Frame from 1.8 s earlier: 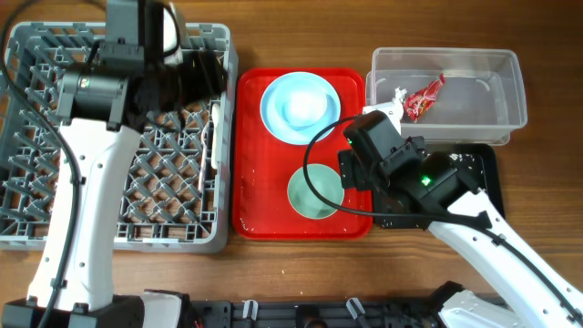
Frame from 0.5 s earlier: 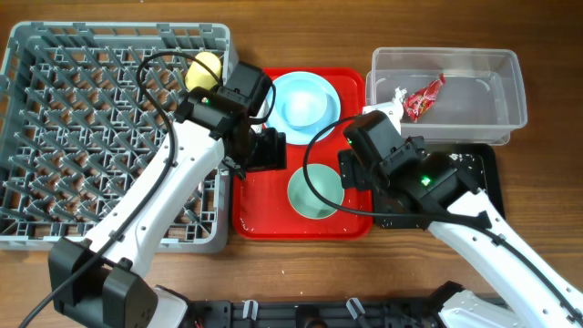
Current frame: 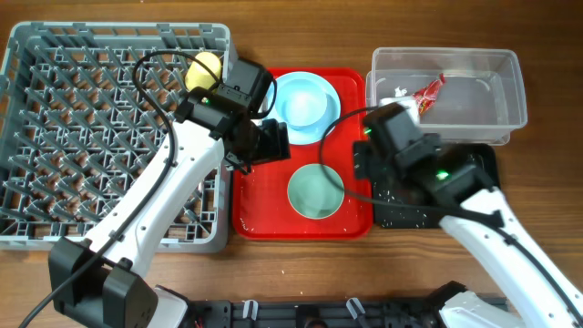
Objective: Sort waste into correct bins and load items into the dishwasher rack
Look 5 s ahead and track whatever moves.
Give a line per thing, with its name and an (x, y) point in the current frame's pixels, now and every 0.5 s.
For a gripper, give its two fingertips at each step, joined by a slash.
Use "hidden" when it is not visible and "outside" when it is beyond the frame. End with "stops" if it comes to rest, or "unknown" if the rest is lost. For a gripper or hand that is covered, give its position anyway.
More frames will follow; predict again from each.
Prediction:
light blue bowl: (302, 103) (302, 103) (302, 103) (302, 103) (229, 82) (207, 105) (189, 123) stops
pale green bowl: (315, 191) (315, 191) (315, 191) (315, 191) (315, 191) (315, 191) (315, 191) (315, 191) (316, 192) (297, 192) (237, 180)
robot's left gripper: (252, 158)/(287, 152) (278, 131)/(300, 128) (314, 100)/(329, 101) (320, 109)/(330, 110) (244, 68)/(244, 68) (199, 85)/(198, 83) (136, 105)/(152, 74) (291, 159)/(310, 160) (342, 206)/(350, 209) (328, 210)/(328, 210) (216, 158)/(216, 158)
robot's right gripper: (365, 150)/(416, 146) (496, 134)/(546, 164) stops

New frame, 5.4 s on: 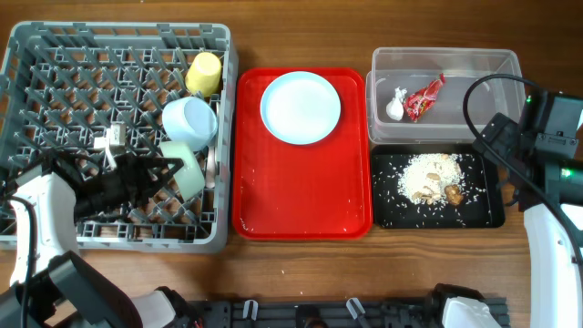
pale green bowl: (183, 169) (210, 177) (190, 178) (181, 210) stops
light blue plate: (301, 108) (301, 108) (301, 108) (301, 108) (301, 119) (304, 168) (302, 172) (305, 167) (234, 107) (125, 46) (140, 79)
robot's left gripper: (181, 162)/(181, 162) (207, 170)/(207, 170) (172, 173)/(179, 164) (171, 124)/(208, 114) (309, 131)/(309, 131) (287, 205)/(296, 206) (255, 156)/(272, 157) (266, 165)/(267, 165) (181, 89)/(181, 89) (84, 53)/(84, 53) (118, 77)/(118, 77)

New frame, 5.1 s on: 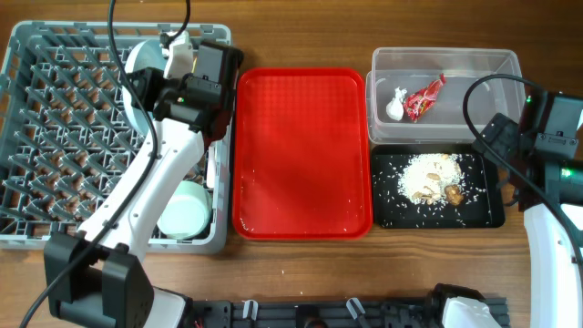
light blue plate: (144, 88) (137, 93) (161, 104) (177, 110) stops
robot's left gripper: (125, 79)/(125, 79) (105, 63)/(105, 63) (149, 89)/(151, 89) (192, 84)/(229, 96) (85, 90)/(134, 63) (87, 93)/(135, 65) (88, 93)/(136, 65) (88, 93)/(136, 65) (88, 93)/(136, 65) (88, 93)/(136, 65) (103, 178)/(153, 159)
robot's right gripper: (496, 134)/(546, 164) (496, 134)/(546, 164) (496, 134)/(546, 164) (496, 134)/(546, 164) (496, 134)/(546, 164) (510, 133)/(560, 167) (528, 183)/outside (414, 165)/(463, 153) (399, 174)/(448, 162) stops

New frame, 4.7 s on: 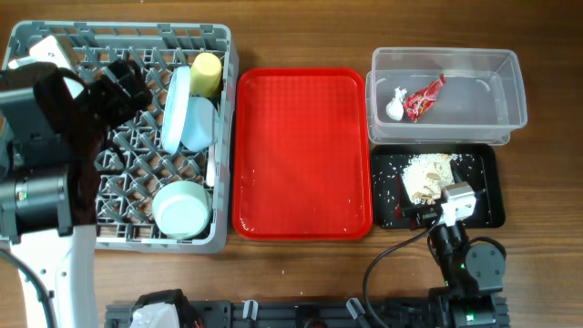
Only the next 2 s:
robot's left gripper: (86, 93)/(135, 65) (128, 180)/(174, 170) (154, 173)/(200, 173) (145, 172)/(196, 174) (145, 172)/(196, 174)

